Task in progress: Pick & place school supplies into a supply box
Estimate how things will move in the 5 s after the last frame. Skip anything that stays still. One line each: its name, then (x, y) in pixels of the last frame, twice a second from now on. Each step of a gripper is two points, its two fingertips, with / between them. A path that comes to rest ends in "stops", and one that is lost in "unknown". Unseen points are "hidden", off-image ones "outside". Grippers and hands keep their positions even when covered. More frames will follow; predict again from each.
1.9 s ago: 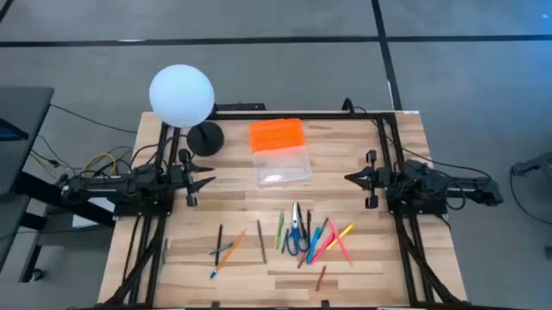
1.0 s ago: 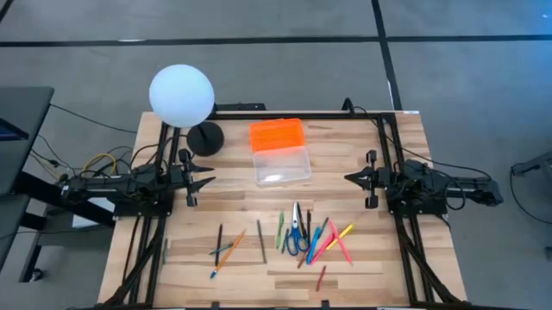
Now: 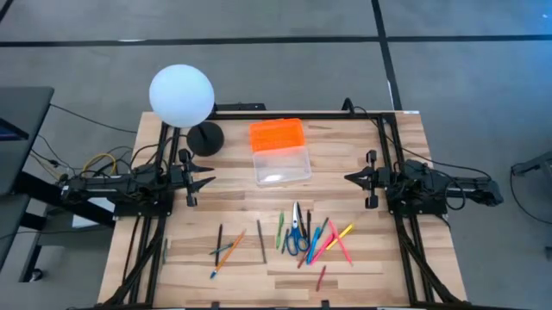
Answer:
robot's left gripper: (215, 170)/(216, 177) (214, 168)/(216, 175) (213, 165)/(215, 172) (211, 165)/(210, 170) (208, 166)/(205, 168) (193, 154)/(189, 160) (228, 199)/(224, 203) (216, 227)/(217, 231) (211, 246)/(217, 248) (181, 246)/(188, 248) (166, 249)/(173, 251)
robot's right gripper: (344, 177)/(344, 177) (344, 177)/(344, 177) (344, 177)/(344, 177) (350, 171)/(350, 171) (360, 157)/(360, 157) (387, 154)/(387, 154) (359, 165)/(359, 165) (332, 173)/(332, 173) (335, 182)/(335, 182) (336, 173)/(336, 173) (334, 174)/(334, 174)

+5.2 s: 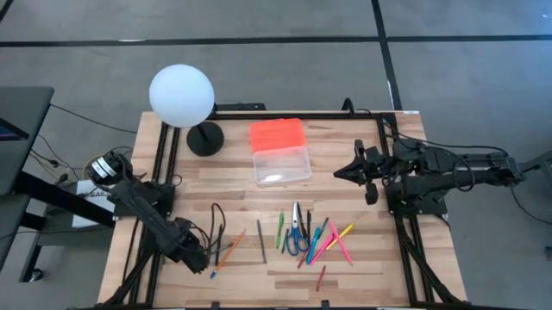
robot's left gripper: (165, 250)/(172, 252) (163, 247)/(169, 251) (160, 248)/(164, 254) (163, 249)/(164, 256) (168, 247)/(169, 254) (165, 248)/(166, 254) (166, 252)/(167, 259) (190, 244)/(192, 251) (191, 224)/(193, 230) (198, 213)/(202, 219) (219, 189)/(223, 194)
robot's right gripper: (334, 174)/(334, 174) (334, 172)/(334, 172) (326, 176)/(326, 176) (322, 183)/(322, 183) (322, 181)/(322, 181) stops

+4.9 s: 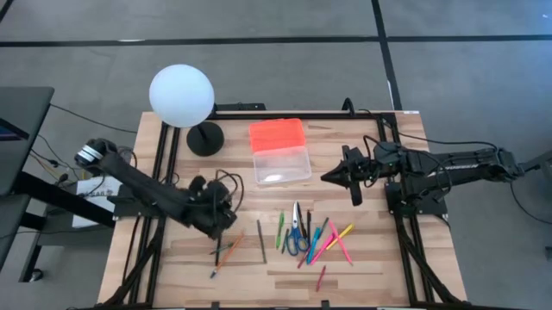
gray crayon: hidden hidden hidden hidden (217, 192) hidden hidden hidden (235, 195) stops
robot's left gripper: (226, 193)/(231, 198) (219, 189)/(221, 195) (221, 188)/(220, 194) (221, 188)/(220, 194) (205, 187)/(205, 193) (215, 189)/(215, 195) (225, 186)/(222, 191) (224, 187)/(220, 192) (221, 191)/(219, 195) (222, 197)/(223, 200) (225, 201)/(226, 202)
robot's right gripper: (321, 178)/(321, 178) (313, 182)/(313, 182) (311, 184)/(311, 184) (312, 193)/(312, 193) stops

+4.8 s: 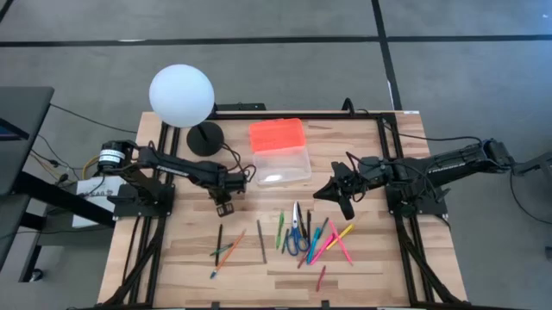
gray crayon: (234, 195) (235, 196) (249, 188) (265, 174) (271, 164) (278, 170) (284, 177) stops
robot's left gripper: (225, 199)/(226, 202) (228, 201)/(228, 201) (252, 200)/(252, 200) (270, 164)/(270, 164) (274, 159)/(276, 162) (277, 162)/(280, 169) (263, 158)/(266, 167) (259, 160)/(262, 169) stops
robot's right gripper: (314, 196)/(314, 196) (314, 197)/(314, 197) (314, 198)/(314, 198) (313, 195)/(313, 195) (316, 197)/(316, 197) (332, 217)/(332, 217) (343, 226)/(343, 226) (337, 234)/(341, 229) (332, 230)/(336, 227) stops

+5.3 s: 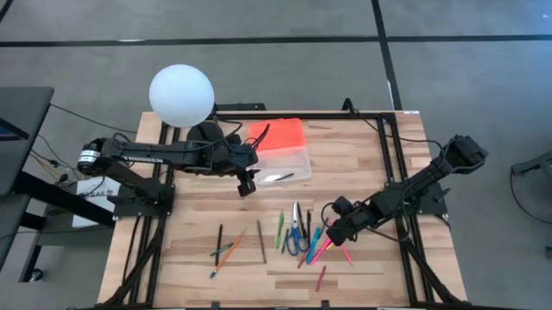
pink pencil: (341, 242) (341, 242) (342, 241) (336, 218) (316, 171) (295, 158) (285, 164) (281, 171) stops
robot's left gripper: (258, 161)/(261, 170) (258, 161)/(261, 170) (258, 161)/(261, 170) (258, 161)/(261, 170) (243, 162)/(249, 169) (236, 168)/(243, 175) (230, 170)/(237, 177) (228, 167)/(235, 174) (214, 188)/(222, 193) (210, 217)/(219, 220) (216, 234)/(225, 236)
robot's right gripper: (332, 229)/(335, 226) (331, 235)/(334, 231) (333, 232)/(333, 231) (324, 220)/(325, 220) (303, 165)/(303, 165) (280, 149)/(281, 148) (274, 159)/(274, 158) (279, 162)/(280, 158) (299, 166)/(301, 161) (327, 171)/(328, 166) (336, 166)/(337, 161)

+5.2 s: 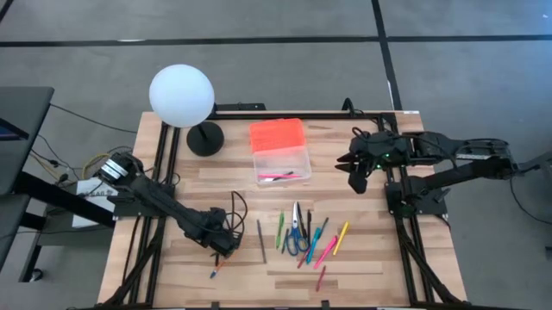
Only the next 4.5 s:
black pencil: (218, 245) (217, 245) (219, 232) (233, 211) (251, 189) (269, 167) (274, 162) (276, 162) (278, 166) (278, 167)
robot's left gripper: (216, 237)/(224, 239) (217, 238)/(221, 239) (223, 225)/(224, 226) (236, 208)/(237, 210) (247, 202)/(248, 203) (275, 166)/(275, 167) (278, 159)/(279, 160) (282, 158)/(282, 159) (282, 158)/(284, 164) (277, 171)/(280, 178)
robot's right gripper: (335, 167)/(337, 161) (332, 168)/(334, 163) (329, 169)/(330, 164) (328, 170)/(330, 164) (328, 174)/(330, 169) (329, 173)/(331, 168) (329, 173)/(331, 168) (330, 176)/(331, 171) (339, 186)/(341, 180) (342, 212)/(341, 205)

